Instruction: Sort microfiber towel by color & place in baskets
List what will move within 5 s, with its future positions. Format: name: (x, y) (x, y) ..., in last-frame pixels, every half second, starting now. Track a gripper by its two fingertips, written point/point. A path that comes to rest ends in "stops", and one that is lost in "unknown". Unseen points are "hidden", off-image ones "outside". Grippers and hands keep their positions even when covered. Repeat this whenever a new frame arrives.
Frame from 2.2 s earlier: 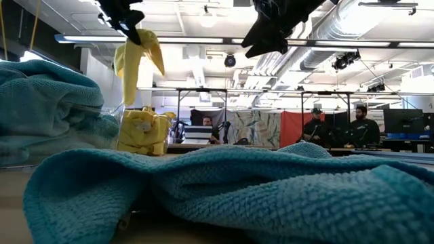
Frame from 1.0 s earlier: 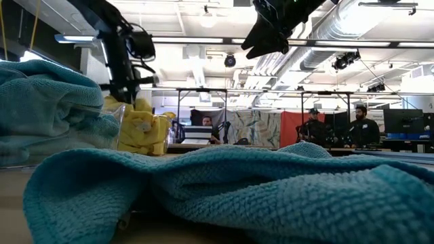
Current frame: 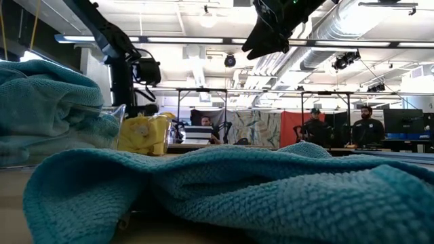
yellow microfiber towel: (134, 130) (133, 126) (131, 121) stops
blue microfiber towel: (241, 193) (241, 193) (241, 193) (241, 193) (241, 193) (241, 193) (241, 193) (241, 193) (241, 193) (271, 185) (301, 177)
robot's left gripper: (126, 139)/(126, 139) (123, 137)/(129, 137) (125, 109)/(132, 107) (111, 104)/(118, 103) (106, 139)/(113, 140) (109, 122)/(116, 122) (114, 85)/(121, 83) (128, 56)/(129, 52) (116, 40)/(113, 34) (111, 35)/(108, 28) (118, 31)/(115, 23)
robot's right gripper: (244, 51)/(249, 58) (244, 51)/(249, 58) (244, 51)/(249, 58) (244, 51)/(249, 58) (244, 51)/(249, 58) (246, 53)/(251, 60) (250, 54)/(257, 63) outside/(236, 13) (224, 19)/(241, 36) (278, 137)/(306, 138) (295, 191)/(300, 189)

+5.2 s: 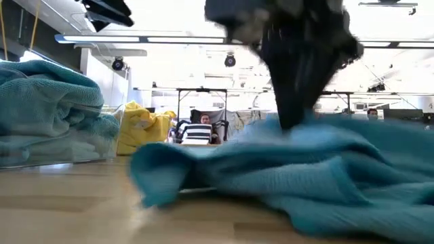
blue microfiber towel: (313, 174) (324, 123) (312, 113) (279, 87) (268, 62) (225, 48) (121, 58) (72, 76) (60, 98) (58, 100) (54, 85)
robot's left gripper: (131, 26)/(129, 18) (175, 33)/(173, 18) (212, 16)/outside (260, 24)/(273, 12) (262, 50)/(276, 41) (233, 39)/(233, 39) (110, 36)/(110, 36) (77, 88)/(77, 88) (76, 146)/(76, 146) (81, 146)/(87, 147) (82, 113)/(93, 111)
robot's right gripper: (297, 137)/(301, 136) (297, 56)/(297, 56) (310, 72)/(310, 72) (279, 26)/(279, 26) (273, 1)/(273, 1) (282, 22)/(280, 29) (286, 27)/(283, 38) (284, 29)/(283, 39) (288, 32)/(287, 43) stops

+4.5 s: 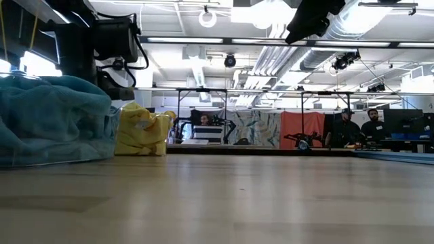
blue microfiber towel: (58, 100) (54, 85) (52, 81) (52, 82) (50, 83) (47, 81) (46, 79) (46, 82) (46, 84) (48, 87) (53, 95)
robot's left gripper: (81, 146)/(87, 147) (82, 113)/(93, 111) (77, 105)/(88, 103) (79, 105)/(90, 103) (64, 106)/(89, 102) (52, 88)/(78, 86) (50, 82)/(78, 79) (38, 79)/(67, 79) (53, 58)/(79, 56) (59, 98)/(86, 97) (60, 142)/(90, 138)
robot's right gripper: (289, 33)/(288, 44) (289, 33)/(288, 44) (286, 44)/(285, 53) (285, 54)/(284, 62) stops

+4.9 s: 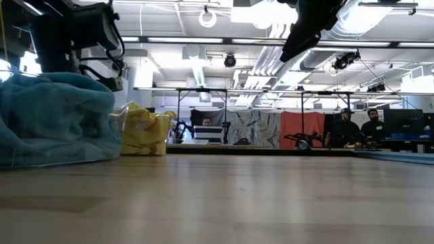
blue microfiber towel: (54, 98) (50, 87) (50, 86) (50, 108) (50, 106) (50, 97) stops
robot's left gripper: (60, 144)/(90, 140) (59, 106)/(88, 105) (75, 74)/(104, 68) (24, 119)/(64, 121) (24, 132)/(65, 130) (32, 82)/(67, 82) (56, 67)/(73, 63) (122, 59)/(122, 59) (128, 58)/(128, 58) (112, 68)/(112, 68) (107, 65)/(107, 65)
robot's right gripper: (285, 54)/(284, 62) (285, 54)/(284, 62) (285, 54)/(284, 62) (280, 49)/(279, 58) (277, 47)/(277, 56) (275, 46)/(275, 55) (266, 39)/(270, 51) (261, 41)/(270, 53) (256, 36)/(266, 49) (256, 36)/(266, 50) (260, 40)/(269, 53)

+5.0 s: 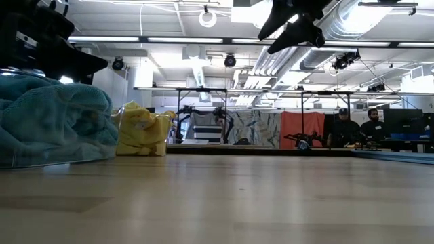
robot's right gripper: (260, 40)/(269, 53) (280, 65)/(280, 66) (293, 98)/(293, 98) (329, 87)/(329, 87) (341, 66)/(341, 66) stops

